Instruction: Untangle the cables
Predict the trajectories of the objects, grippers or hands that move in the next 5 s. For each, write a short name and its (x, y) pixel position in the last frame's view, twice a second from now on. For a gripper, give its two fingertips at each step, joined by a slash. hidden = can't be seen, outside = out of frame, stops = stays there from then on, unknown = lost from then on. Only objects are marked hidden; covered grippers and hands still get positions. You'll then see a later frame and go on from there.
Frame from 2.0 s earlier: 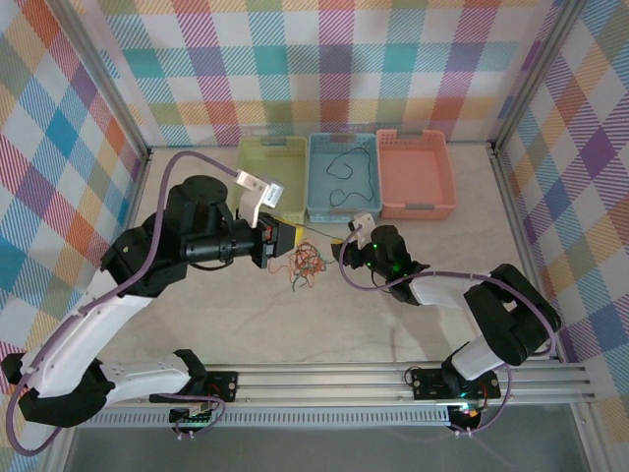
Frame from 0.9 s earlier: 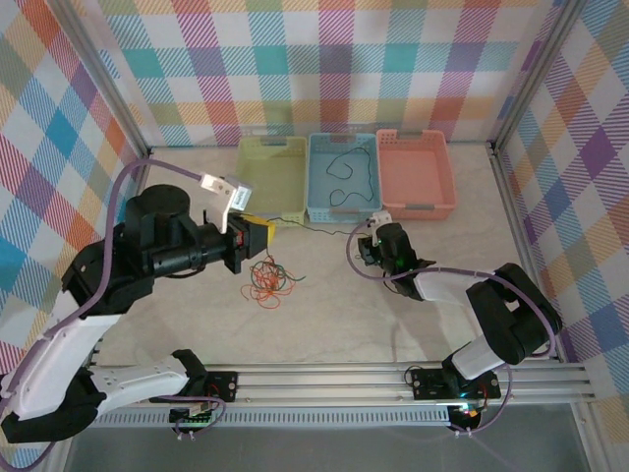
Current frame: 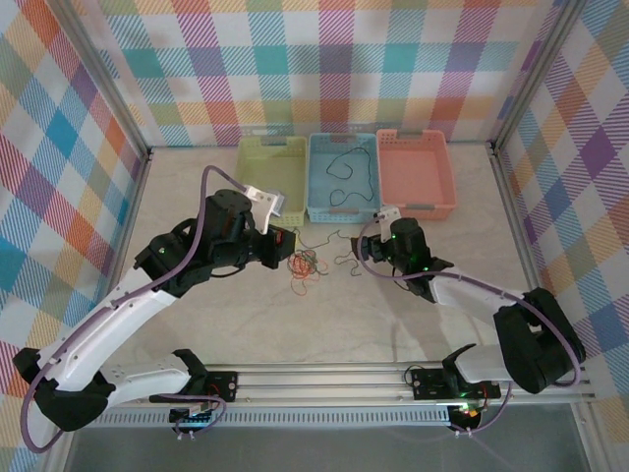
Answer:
black cable: (326, 252) (316, 272) (311, 271) (316, 271) (322, 271) (325, 258) (329, 240) (339, 216) (326, 213) stops
orange cable: (303, 268) (298, 283) (298, 281) (304, 280) (309, 279) (308, 283) (303, 292) stops
green cable: (310, 265) (308, 281) (308, 281) (312, 279) (316, 276) (316, 279) (316, 287) stops
robot's left gripper: (296, 237)/(296, 238) (300, 234)/(300, 234) (306, 236)/(307, 236) (312, 237)/(312, 237) (316, 236)/(316, 236) (313, 209)/(314, 209) (310, 192)/(310, 192) (313, 168)/(314, 168) (315, 159)/(315, 159) (319, 167)/(319, 167) (316, 172)/(317, 172)
robot's right gripper: (357, 237)/(387, 227) (350, 249)/(363, 235) (319, 270)/(322, 249) (305, 267)/(306, 246) (295, 266)/(295, 251) (300, 286)/(300, 275) (302, 287)/(303, 274) (322, 279)/(325, 264) (326, 289)/(326, 267) (321, 262)/(329, 240) (326, 236)/(334, 222)

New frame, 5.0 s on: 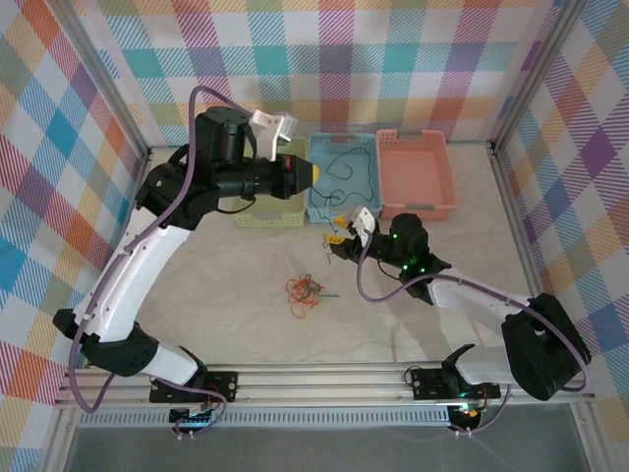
black cable: (326, 216) (325, 223) (327, 225) (331, 204) (328, 165) (328, 165) (329, 174) (330, 184) stops
robot's left gripper: (316, 172)/(317, 172) (317, 175)/(318, 175) (313, 184)/(314, 184) (274, 229)/(297, 234) (251, 267)/(275, 272) (242, 275)/(266, 282) (248, 283)/(270, 286) (264, 288)/(286, 287) (284, 299)/(300, 298) (304, 287)/(311, 288) (299, 289)/(309, 291)
robot's right gripper: (326, 236)/(334, 222) (319, 235)/(327, 218) (320, 220)/(320, 220) (341, 146)/(341, 146) (343, 98)/(343, 98) (342, 110)/(343, 110) (340, 156)/(355, 153) (352, 180)/(368, 177) (330, 244)/(341, 237) (339, 243)/(350, 237) (339, 244)/(351, 238)

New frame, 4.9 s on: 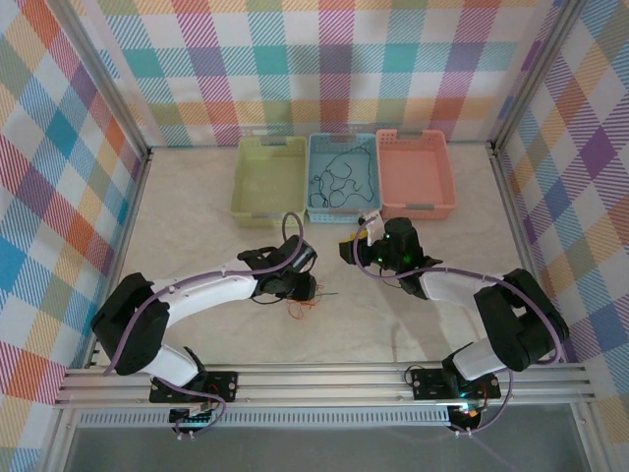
orange cable: (302, 297) (302, 297) (303, 296) (304, 296) (308, 287) (310, 266) (311, 261) (313, 257) (317, 249) (320, 248) (322, 252)
green cable: (314, 290) (315, 292) (316, 291) (317, 289) (316, 279) (312, 259) (311, 254) (310, 251) (306, 249) (296, 249) (291, 253)
robot's left gripper: (300, 289)/(310, 290) (299, 286)/(309, 288) (301, 290)/(308, 291) (304, 293)/(305, 293) (308, 268)/(308, 268) (298, 255)/(298, 255) (301, 260)/(301, 260) (300, 259)/(300, 260) (294, 256)/(294, 256) (279, 258)/(280, 259) (277, 262)/(277, 262)
robot's right gripper: (339, 243)/(351, 237) (339, 245)/(351, 239) (339, 244)/(351, 238) (338, 244)/(350, 238) (338, 243)/(350, 237) (331, 251)/(343, 232) (312, 270)/(320, 248) (326, 243)/(326, 242) (350, 230)/(351, 229) (371, 228)/(372, 228) (359, 232)/(365, 229)

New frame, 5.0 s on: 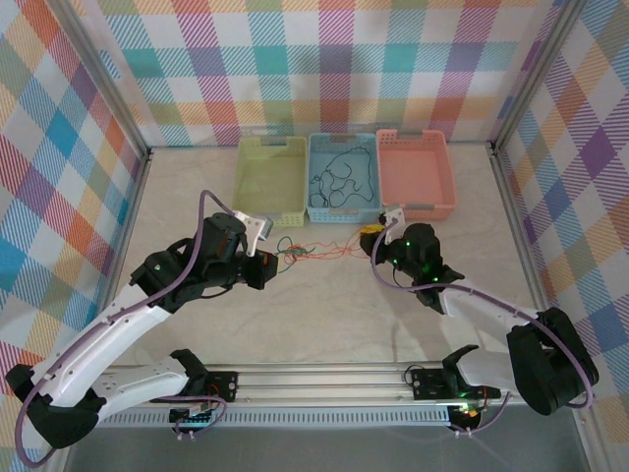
orange cable: (322, 252) (311, 276) (317, 284) (318, 286) (318, 285) (306, 267) (293, 264) (286, 259) (284, 252) (288, 242) (287, 243)
green cable: (291, 253) (296, 258) (307, 266) (307, 268) (308, 264) (319, 252) (310, 254) (307, 253) (302, 244) (305, 213) (308, 203)
robot's left gripper: (277, 262)/(277, 262) (283, 265)/(283, 266) (292, 272)/(292, 273) (293, 275)/(293, 275) (292, 275)/(292, 276) (277, 270)/(277, 270) (261, 258)/(261, 258) (253, 255)/(253, 255) (253, 248)/(253, 248) (255, 241)/(255, 241) (259, 244)/(259, 244)
robot's right gripper: (360, 231)/(365, 229) (327, 265)/(338, 241) (322, 280)/(326, 256) (319, 275)/(319, 270) (326, 245)/(326, 244) (378, 216)/(378, 216) (385, 238)/(386, 238) (386, 239)/(386, 239) (376, 235)/(386, 235) (351, 238)/(367, 222) (324, 229)/(338, 221)

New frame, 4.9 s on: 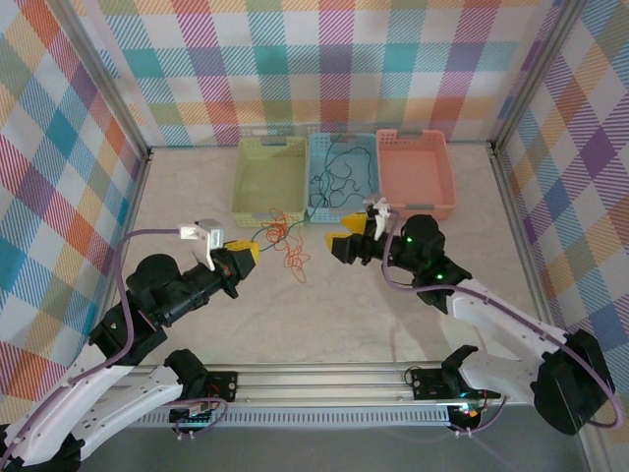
orange cable: (287, 243) (289, 243) (290, 247) (315, 261) (328, 276) (331, 283) (331, 281) (322, 281) (304, 280) (290, 277) (270, 276)
green cable: (308, 203) (311, 205) (313, 214) (326, 244) (331, 261) (333, 267) (336, 267) (341, 264) (358, 254) (376, 247) (392, 245)
robot's left gripper: (258, 243)/(258, 244) (262, 242)/(262, 242) (263, 243)/(263, 243) (253, 267)/(275, 271) (288, 270)/(308, 273) (307, 283)/(327, 282) (318, 285)/(330, 284) (313, 294)/(313, 294) (293, 297)/(293, 297) (259, 288)/(259, 288) (235, 283)/(235, 283)
robot's right gripper: (328, 235)/(342, 221) (318, 216)/(327, 219) (310, 211)/(311, 212) (330, 215)/(331, 215) (330, 243)/(331, 242) (325, 248)/(326, 247) (327, 248)/(328, 247) (334, 243)/(335, 242) (362, 227)/(363, 227) (398, 225)/(400, 226) (412, 232)/(413, 232)

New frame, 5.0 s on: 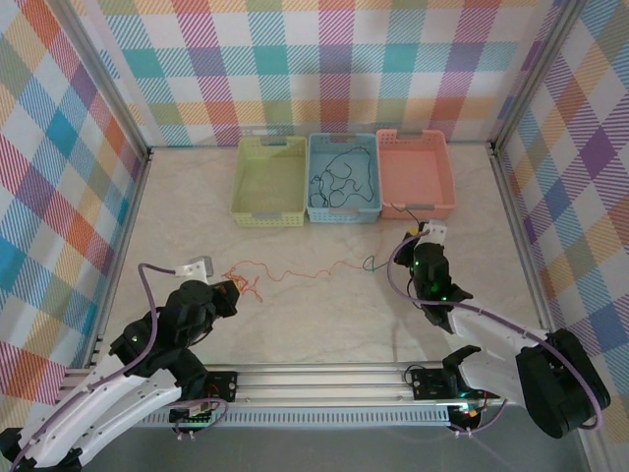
orange cable: (270, 276) (278, 278) (290, 304) stops
green cable: (392, 245) (391, 246) (382, 247) (379, 248) (376, 248) (373, 249) (371, 250) (371, 250) (371, 250) (367, 251) (359, 253)
robot's left gripper: (234, 283)/(234, 283) (245, 273)/(245, 273) (263, 283)/(279, 281) (290, 268)/(310, 267) (329, 266)/(351, 269) (344, 268)/(360, 271) (343, 269)/(343, 269) (331, 269)/(349, 270) (339, 270)/(355, 271) (332, 276)/(333, 276) (309, 277)/(310, 277)
robot's right gripper: (412, 232)/(413, 232) (408, 233)/(408, 233) (396, 227)/(397, 227) (386, 225)/(387, 225) stops

